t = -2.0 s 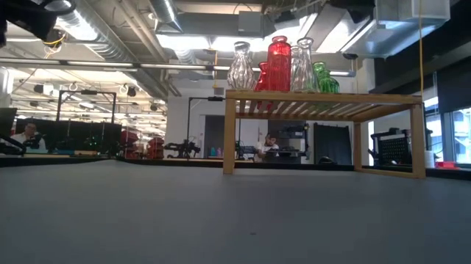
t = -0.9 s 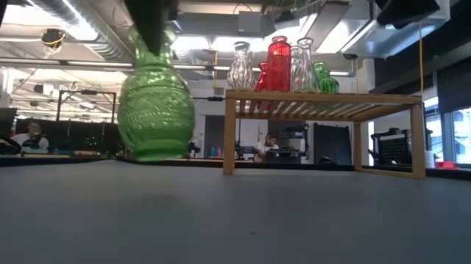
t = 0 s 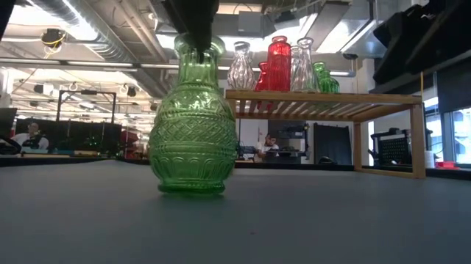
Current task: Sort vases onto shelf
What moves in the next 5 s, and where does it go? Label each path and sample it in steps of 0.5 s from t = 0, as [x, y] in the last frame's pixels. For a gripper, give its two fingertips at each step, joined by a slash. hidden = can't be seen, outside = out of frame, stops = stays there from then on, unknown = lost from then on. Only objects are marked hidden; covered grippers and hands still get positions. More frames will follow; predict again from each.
green embossed glass vase: [194, 121] [194, 121] [194, 121] [194, 121] [204, 106] [262, 37] [342, 3] [362, 26] [350, 54] [339, 63] [337, 66]
robot's left gripper: [203, 64]/[203, 51] [173, 9]/outside [85, 30]/[63, 10] [121, 99]/[108, 85] [123, 101]/[111, 88] [119, 105]/[105, 90] [125, 102]/[112, 85] [152, 108]/[150, 95] [158, 109]/[156, 98] stops
robot's right gripper: [404, 71]/[377, 81] [384, 38]/[358, 58] [257, 46]/[258, 81] [178, 46]/[201, 81] [176, 69]/[186, 78] outside outside [353, 5]/[354, 11] [335, 38]/[338, 42] [324, 49]/[327, 52] [322, 49]/[326, 54]

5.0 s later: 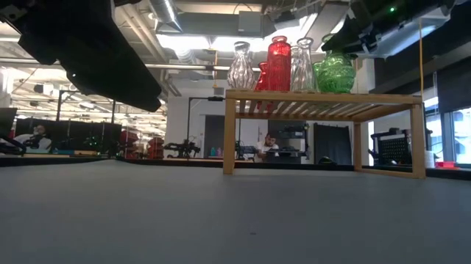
robot's left gripper: [159, 109]/[158, 98] [159, 109]/[158, 98] [175, 88]/[176, 74] [165, 34]/[165, 34] [139, 53]/[139, 53] [121, 66]/[121, 66] [121, 73]/[121, 73] [128, 80]/[128, 80] stops
robot's right gripper: [322, 49]/[326, 54] [322, 31]/[328, 37] outside/[328, 3] outside outside [373, 39]/[373, 39] [389, 62]/[389, 62] [380, 70]/[380, 70] stops

